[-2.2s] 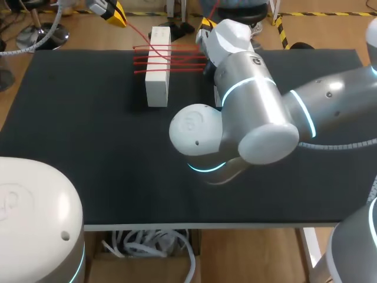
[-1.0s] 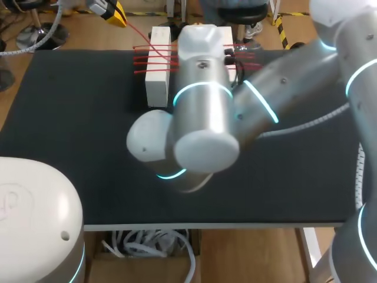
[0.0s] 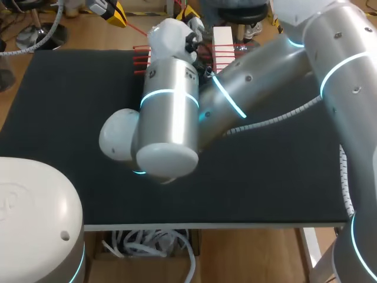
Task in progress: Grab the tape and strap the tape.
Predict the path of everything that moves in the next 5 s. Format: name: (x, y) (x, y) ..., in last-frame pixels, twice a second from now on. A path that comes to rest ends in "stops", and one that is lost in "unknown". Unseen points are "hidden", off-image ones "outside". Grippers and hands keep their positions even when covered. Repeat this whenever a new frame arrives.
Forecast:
red zip tie: (165, 27) (163, 25) (162, 25) (162, 25) (163, 24) (167, 22) (170, 20) (171, 19) (170, 18) (168, 17) (165, 16)
robot's right gripper: (188, 11) (184, 13) (182, 15) (184, 16) (184, 16) (183, 9) (184, 3) outside outside outside outside

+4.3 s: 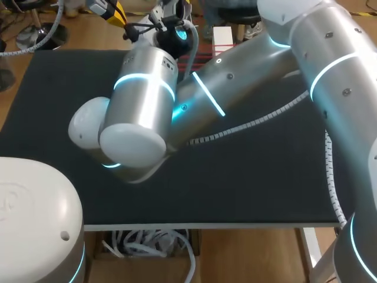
red zip tie: (170, 17) (166, 16) (163, 16) (160, 15) (159, 15) (159, 16) stops
robot's right gripper: outside outside outside outside (152, 0) (149, 1) (147, 2) (146, 5) (143, 8) stops

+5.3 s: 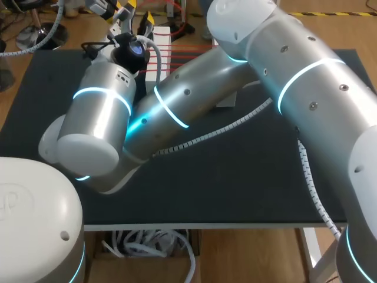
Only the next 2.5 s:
red zip tie: (157, 18) (157, 18) (156, 18) (139, 24) (93, 55) (63, 77)
robot's left gripper: (122, 20) (122, 20) (122, 20) (110, 24) (65, 55) (32, 78)

